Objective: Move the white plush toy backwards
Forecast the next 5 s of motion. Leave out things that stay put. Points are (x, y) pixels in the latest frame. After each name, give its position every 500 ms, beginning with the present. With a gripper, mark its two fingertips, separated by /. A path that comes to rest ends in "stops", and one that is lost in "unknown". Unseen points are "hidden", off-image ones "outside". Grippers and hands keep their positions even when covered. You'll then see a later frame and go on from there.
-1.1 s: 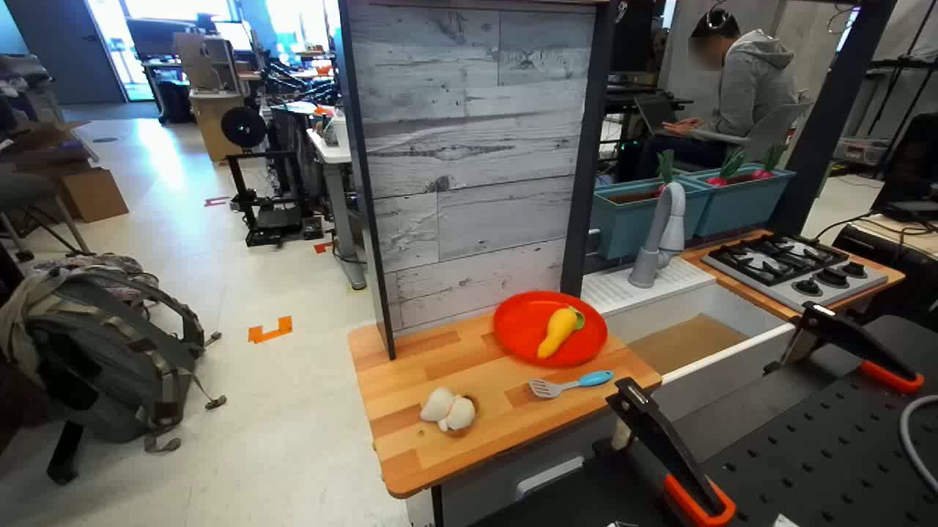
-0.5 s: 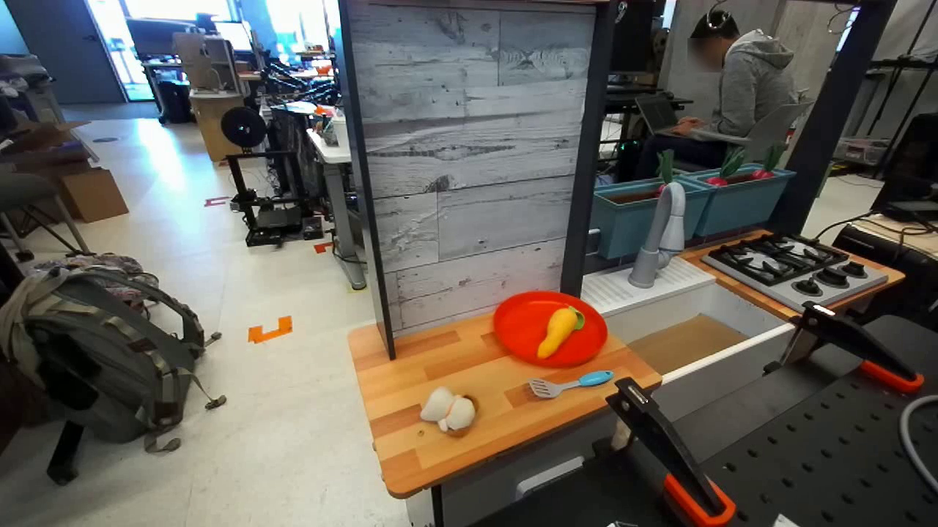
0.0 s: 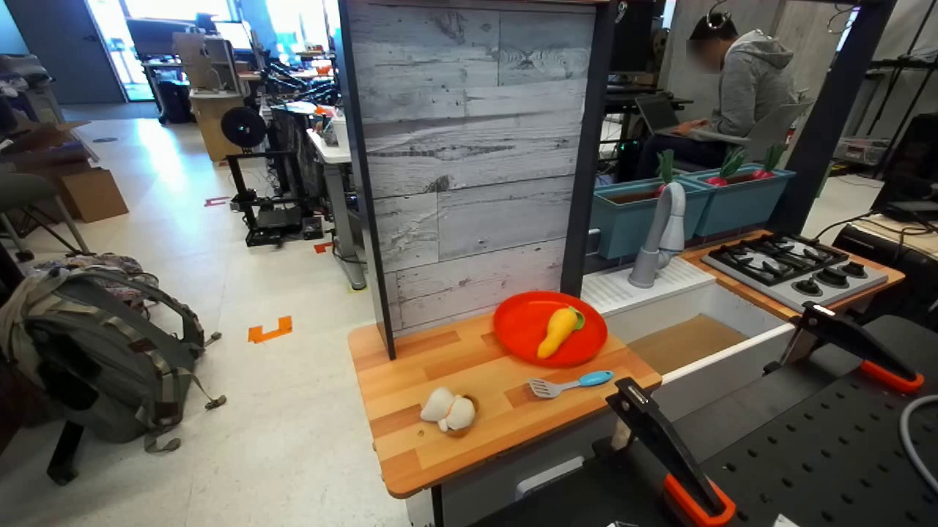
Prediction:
white plush toy: (448, 411) (448, 411) (448, 411) (448, 411) (448, 411) (448, 411) (448, 411) (450, 411) (456, 408) (462, 394) (470, 343)
gripper: outside outside/(726, 3) (687, 135)/(599, 160) (627, 259)/(550, 285) (577, 313)/(506, 336) (514, 356)/(442, 383) (482, 389)/(412, 417) (481, 400)/(427, 421) (469, 412)/(452, 419) (466, 395)/(455, 399) (470, 330)/(460, 332)

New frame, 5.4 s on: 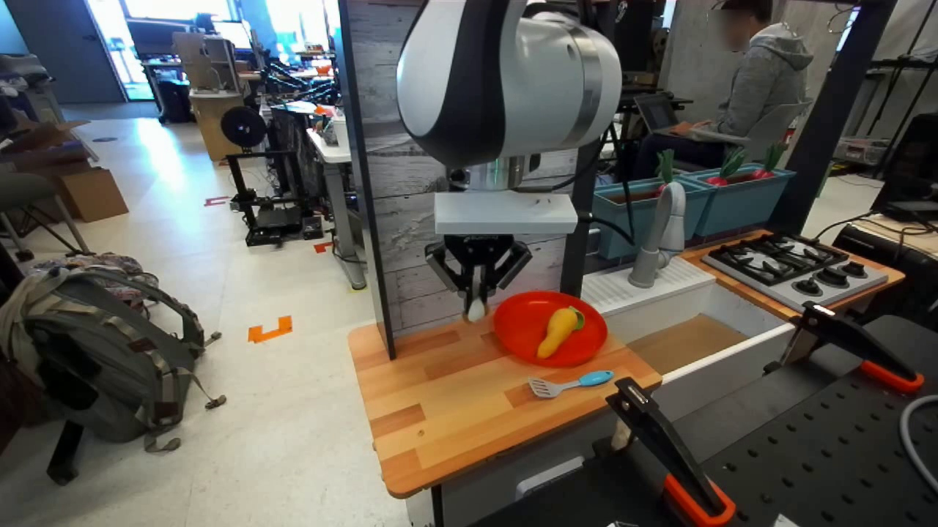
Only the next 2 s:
white plush toy: (476, 303) (481, 313) (473, 339) (463, 344) (463, 344)
gripper: (480, 310)/(470, 311) (487, 318)/(477, 318) (478, 345)/(469, 345) (482, 338)/(447, 340) (481, 322)/(420, 324)

